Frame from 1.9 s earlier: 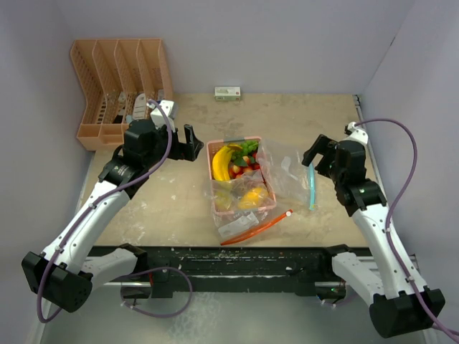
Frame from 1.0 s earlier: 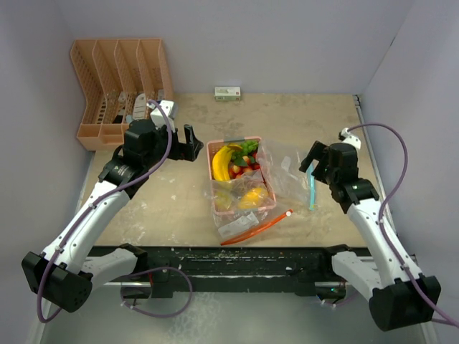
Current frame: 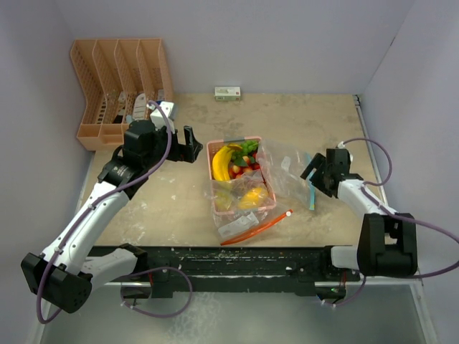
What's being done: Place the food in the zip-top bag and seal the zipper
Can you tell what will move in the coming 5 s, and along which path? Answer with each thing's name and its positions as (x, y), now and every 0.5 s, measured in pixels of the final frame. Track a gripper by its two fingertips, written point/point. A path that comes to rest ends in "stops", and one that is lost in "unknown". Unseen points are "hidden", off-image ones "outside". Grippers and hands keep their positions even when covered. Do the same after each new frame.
clear bag with blue zipper: (287, 173) (294, 166) (307, 161) (307, 166) stops
clear bag with orange zipper: (243, 205) (243, 205) (243, 205) (243, 205) (243, 205) (243, 205) (243, 205) (244, 205) (250, 190) (255, 181) (259, 175)
robot's right gripper: (302, 176)/(319, 187) (314, 182)/(314, 182) (330, 174)/(330, 174) (321, 172)/(331, 181) (290, 174)/(310, 174) (281, 200)/(295, 197) (277, 206)/(291, 207) (278, 203)/(280, 203) (286, 187)/(286, 187) (300, 166)/(300, 166) (303, 182)/(309, 188)

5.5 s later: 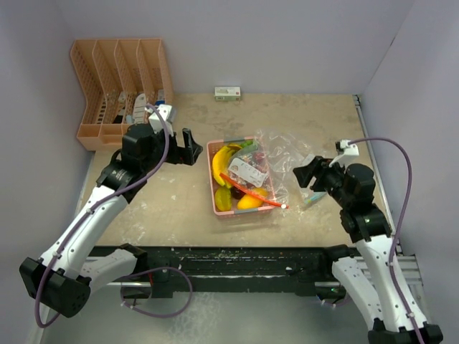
clear bag with orange zipper: (263, 168) (263, 168) (263, 168) (263, 168) (263, 167) (265, 163) (264, 159) (264, 149) (264, 129) (257, 125) (247, 128)
robot's left gripper: (178, 143)/(202, 148) (177, 144)/(201, 148) (175, 145)/(198, 149) (173, 147)/(197, 151) (170, 147)/(195, 151) (170, 148)/(194, 152) (170, 148)/(194, 152) (170, 148)/(194, 152) (176, 150)/(198, 155) (220, 162)/(233, 176) (230, 157)/(245, 171)
robot's right gripper: (294, 169)/(309, 169) (251, 167)/(268, 160) (240, 190)/(257, 179) (242, 195)/(259, 182) (250, 190)/(257, 185) (251, 185)/(256, 182) (252, 180)/(265, 173) (259, 171)/(263, 169) (265, 152)/(265, 152) (245, 138)/(245, 138) (244, 136)/(244, 136)

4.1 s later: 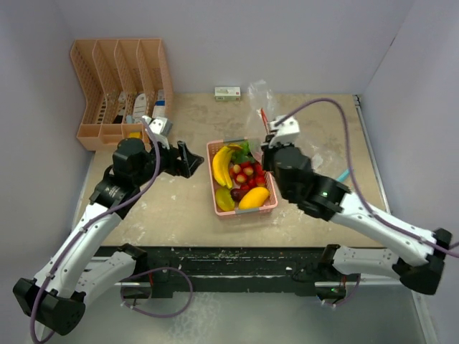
clear bag with orange zipper: (264, 123) (254, 126) (244, 129) (238, 125) (235, 122) (226, 121) (218, 120) (208, 120) (214, 124) (219, 125) (226, 136)
robot's left gripper: (184, 151)/(203, 158) (228, 163)/(242, 180) (229, 156)/(243, 169) (236, 155)/(247, 164) (234, 150)/(252, 165) (240, 148)/(250, 154) (233, 144)/(233, 144) (231, 149)/(231, 149) (236, 157)/(237, 157) stops
robot's right gripper: (264, 142)/(264, 142) (241, 142)/(241, 142) (244, 137)/(244, 137) (244, 141)/(244, 141) (244, 141)/(244, 141) (244, 142)/(244, 142) (249, 144)/(263, 144) (245, 155)/(266, 148) (237, 156)/(256, 146) (231, 154)/(245, 147) (238, 155)/(246, 151)

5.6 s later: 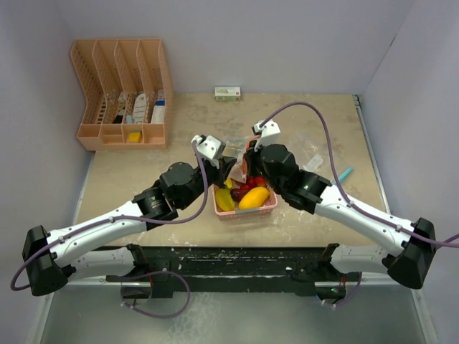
clear bag with orange zipper: (237, 156) (243, 160) (249, 164) (250, 164) (250, 164) (249, 162) (247, 161) stops
robot's left gripper: (236, 158)/(236, 158) (241, 164)/(252, 172) (248, 169)/(260, 177) (248, 168)/(259, 177) (244, 172)/(255, 180) (243, 174)/(254, 182) (244, 176)/(255, 183) (242, 172)/(255, 181) (246, 138)/(264, 154) (247, 151)/(263, 166) (244, 156)/(260, 171)
robot's right gripper: (245, 154)/(245, 154) (259, 183)/(261, 183) (270, 187)/(283, 190) (284, 173)/(290, 176) (279, 170)/(284, 173) (271, 166)/(277, 168) (266, 165)/(274, 168) (273, 158)/(273, 158) (284, 152)/(285, 152) (266, 163)/(273, 164) (264, 159)/(264, 159)

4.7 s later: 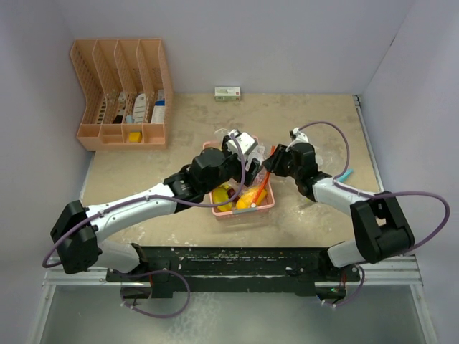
clear bag with orange zipper: (246, 165) (244, 163) (244, 162) (246, 160) (251, 155) (248, 142) (246, 146) (246, 148) (246, 149) (248, 150) (249, 155)
robot's left gripper: (246, 152)/(262, 167) (243, 159)/(259, 174) (252, 162)/(271, 181) (260, 161)/(281, 178) (265, 161)/(274, 167) (253, 156)/(253, 156) (253, 162)/(253, 162) (254, 165)/(254, 165) (254, 164)/(254, 164) (255, 165)/(255, 165) (257, 168)/(262, 171)
robot's right gripper: (263, 162)/(270, 164) (266, 156)/(266, 156) (273, 153)/(273, 153) (274, 152)/(274, 152) (277, 153)/(277, 153) (283, 152)/(295, 154) (272, 148)/(282, 149) (268, 147)/(276, 148) (268, 147)/(276, 149) (264, 149)/(272, 151) (265, 148)/(265, 148)

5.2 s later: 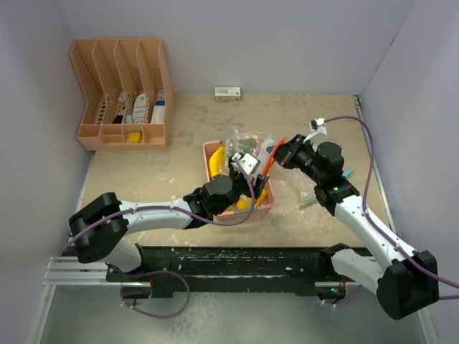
clear bag with orange zipper: (250, 158) (256, 162) (257, 164) (259, 164) (264, 163) (266, 160) (265, 158) (265, 156) (261, 156) (258, 155) (248, 138)
robot's left gripper: (252, 164)/(268, 176) (256, 158)/(275, 171) (258, 155)/(275, 168) (266, 160)/(277, 168) (260, 155)/(265, 157) (250, 149)/(265, 158) (254, 156)/(273, 170) (252, 159)/(264, 167) (248, 152)/(248, 152) (239, 147)/(239, 147) (222, 134)/(222, 134)
robot's right gripper: (268, 148)/(268, 148) (275, 153)/(275, 153) (276, 155)/(276, 155) (276, 157)/(276, 157) (282, 159)/(282, 159) (289, 163)/(289, 163) (284, 155)/(284, 155) (285, 155)/(285, 155) (290, 163)/(290, 163) (288, 168)/(294, 168) (272, 165)/(286, 156)

